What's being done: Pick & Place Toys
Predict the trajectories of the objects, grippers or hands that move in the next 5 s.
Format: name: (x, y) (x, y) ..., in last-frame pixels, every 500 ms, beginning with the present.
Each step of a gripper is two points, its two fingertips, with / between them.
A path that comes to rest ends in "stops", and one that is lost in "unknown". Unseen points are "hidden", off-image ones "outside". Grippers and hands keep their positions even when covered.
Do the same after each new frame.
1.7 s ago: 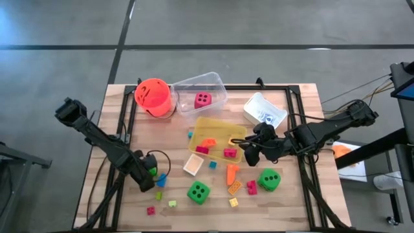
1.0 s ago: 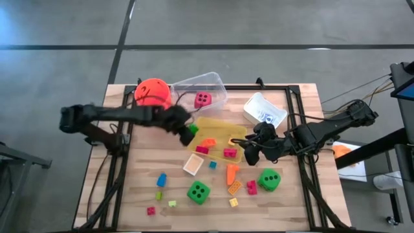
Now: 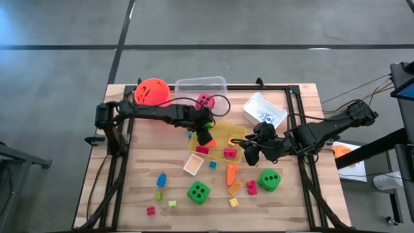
green toy block: (208, 125) (207, 130) (207, 133) (205, 137) (203, 145) (201, 145) (201, 144) (200, 146) (199, 147) stops
robot's left gripper: (203, 125)/(206, 131) (205, 127)/(207, 134) (203, 130)/(205, 136) (201, 133)/(203, 138) (199, 142)/(200, 148) (200, 140)/(201, 146) (199, 143)/(200, 149) (198, 145)/(199, 151) (198, 143)/(199, 153) stops

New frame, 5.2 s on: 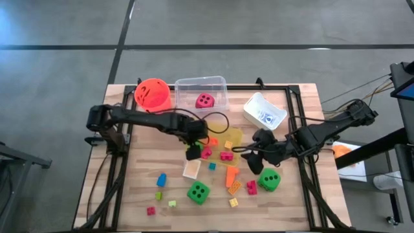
robot's left gripper: (197, 138)/(199, 149) (188, 134)/(191, 145) (180, 140)/(184, 151) (181, 142)/(185, 152) (183, 142)/(186, 152) (183, 143)/(186, 153) stops
robot's right gripper: (242, 156)/(246, 149) (242, 160)/(246, 153) (243, 167)/(248, 156) (243, 168)/(250, 156) (252, 171)/(260, 160) (265, 175)/(274, 163) (268, 178)/(275, 169) (265, 179)/(273, 172) (263, 182)/(270, 176) (263, 180)/(267, 177) (260, 177)/(264, 174)

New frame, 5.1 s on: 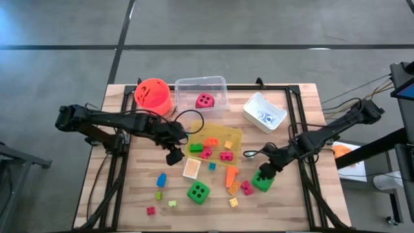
green foam die: (263, 181) (255, 174) (247, 167) (231, 141) (217, 116) (208, 96) (209, 90) (209, 91) (208, 93) (207, 93) (206, 96)
robot's left gripper: (181, 145)/(184, 155) (180, 143)/(183, 153) (179, 141)/(181, 152) (177, 137)/(181, 147) (177, 137)/(181, 147) stops
robot's right gripper: (261, 176)/(264, 173) (258, 168)/(260, 166) (248, 161)/(251, 159) (233, 133)/(235, 132) (222, 110)/(223, 109) (209, 88)/(210, 87) (212, 85)/(213, 85) (212, 86)/(212, 86) (211, 87)/(211, 87) stops

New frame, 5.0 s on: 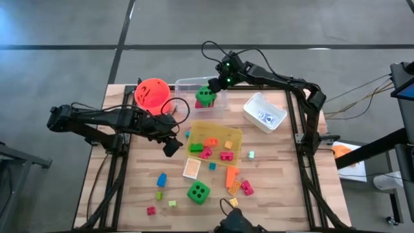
robot's left gripper: (177, 135)/(182, 144) (177, 135)/(182, 144) (177, 135)/(182, 144) (177, 135)/(182, 144) (175, 136)/(181, 144) (175, 148)/(182, 154) (187, 169)/(191, 176) (190, 167)/(196, 171) (188, 167)/(195, 169) (191, 164)/(200, 166) (194, 167)/(204, 170)
robot's right gripper: (209, 88)/(209, 88) (210, 87)/(210, 87) (210, 87)/(210, 87) (208, 86)/(213, 84) (214, 82)/(218, 79) (226, 91)/(230, 86) (238, 106)/(244, 101) (248, 120)/(254, 114) (250, 138)/(255, 131) (255, 140)/(259, 133) (256, 138)/(260, 131)

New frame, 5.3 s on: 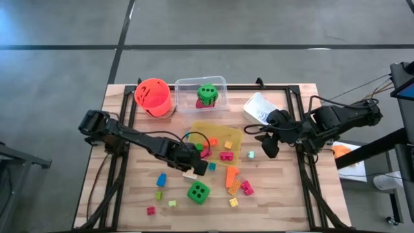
small white square box: (192, 168) (192, 168) (192, 168) (192, 168) (193, 169) (194, 169) (195, 170) (191, 170) (181, 169) (176, 167) (172, 165)
robot's left gripper: (192, 169)/(202, 172) (188, 168)/(201, 172) (184, 166)/(197, 169) (185, 168)/(197, 171) (187, 166)/(199, 170) (190, 166)/(202, 170) (187, 167)/(199, 170) (177, 168)/(190, 170) (172, 168)/(185, 170) (168, 163)/(181, 165) (166, 162)/(179, 165)

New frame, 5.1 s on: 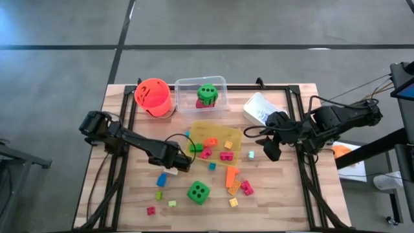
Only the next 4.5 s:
small white square box: (171, 165) (171, 165) (171, 165) (171, 165) (172, 166) (172, 167) (173, 167) (173, 168) (179, 171) (193, 169)
robot's left gripper: (167, 162)/(180, 165) (166, 162)/(179, 165) (166, 162)/(179, 165) (166, 162)/(179, 165) (169, 162)/(181, 167) (168, 162)/(182, 168) (169, 163)/(182, 168) (170, 163)/(179, 169) (177, 168)/(186, 173) (203, 166)/(204, 169)
robot's right gripper: (256, 142)/(260, 134) (256, 142)/(260, 134) (256, 142)/(260, 135) (256, 142)/(260, 135) (257, 143)/(260, 135) (257, 143)/(260, 135) (257, 143)/(260, 135) (257, 143)/(260, 135) (254, 144)/(257, 135) (239, 156)/(236, 145)

